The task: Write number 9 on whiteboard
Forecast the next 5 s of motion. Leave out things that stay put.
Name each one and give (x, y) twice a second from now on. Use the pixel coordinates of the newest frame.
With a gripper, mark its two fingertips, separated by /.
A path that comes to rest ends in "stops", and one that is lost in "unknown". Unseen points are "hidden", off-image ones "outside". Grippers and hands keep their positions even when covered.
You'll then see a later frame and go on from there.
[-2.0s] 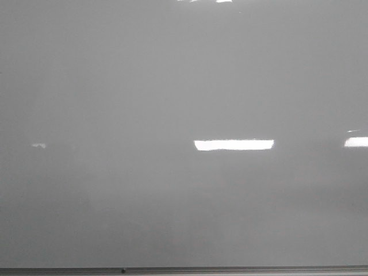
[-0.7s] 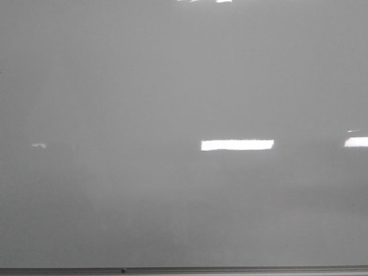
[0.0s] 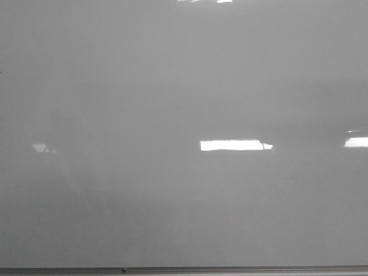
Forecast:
whiteboard marker with red attachment: hidden hidden hidden hidden hidden hidden hidden (94, 58) (152, 60) (151, 61) (149, 63)
robot's left gripper: outside outside outside outside outside outside outside (94, 138)/(96, 144) (147, 158)/(144, 169) (148, 156)/(146, 167) (151, 145)/(148, 173)
robot's right gripper: outside outside outside outside outside outside outside outside outside (125, 34)/(154, 42) (132, 50)/(144, 51)

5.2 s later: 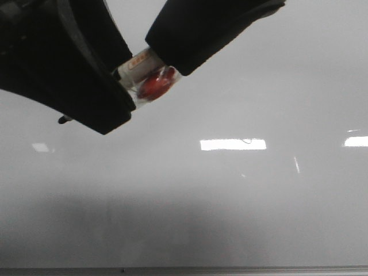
whiteboard marker with red attachment: (148, 63) (166, 58) (183, 52) (189, 59) (195, 61) (212, 105) (199, 99) (156, 56) (95, 61) (92, 59) (69, 58)
robot's left gripper: (153, 115)/(157, 165) (5, 115)/(5, 120) outside outside outside outside outside (17, 100)/(18, 134) (97, 142)/(92, 178) (106, 142)/(105, 157) (98, 149)/(98, 160)
robot's right gripper: (142, 50)/(153, 51) (223, 30)/(232, 32) (217, 21)/(227, 22) (181, 49)/(191, 50) (205, 66)/(215, 67) (215, 87)/(224, 87) (210, 101)/(219, 100) (134, 42)/(140, 34) (82, 51)/(90, 41) (79, 49)/(87, 38) outside

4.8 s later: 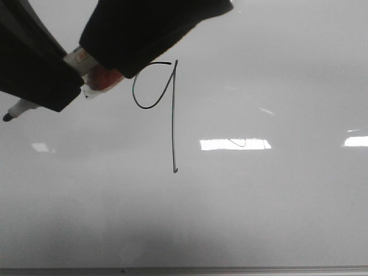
whiteboard marker with red attachment: (89, 59) (31, 56) hidden hidden hidden hidden hidden hidden hidden hidden hidden
robot's left gripper: (107, 141)/(106, 153) (48, 151)/(51, 157) outside outside outside outside outside outside outside outside outside
robot's right gripper: (71, 48)/(95, 31) outside outside outside stops

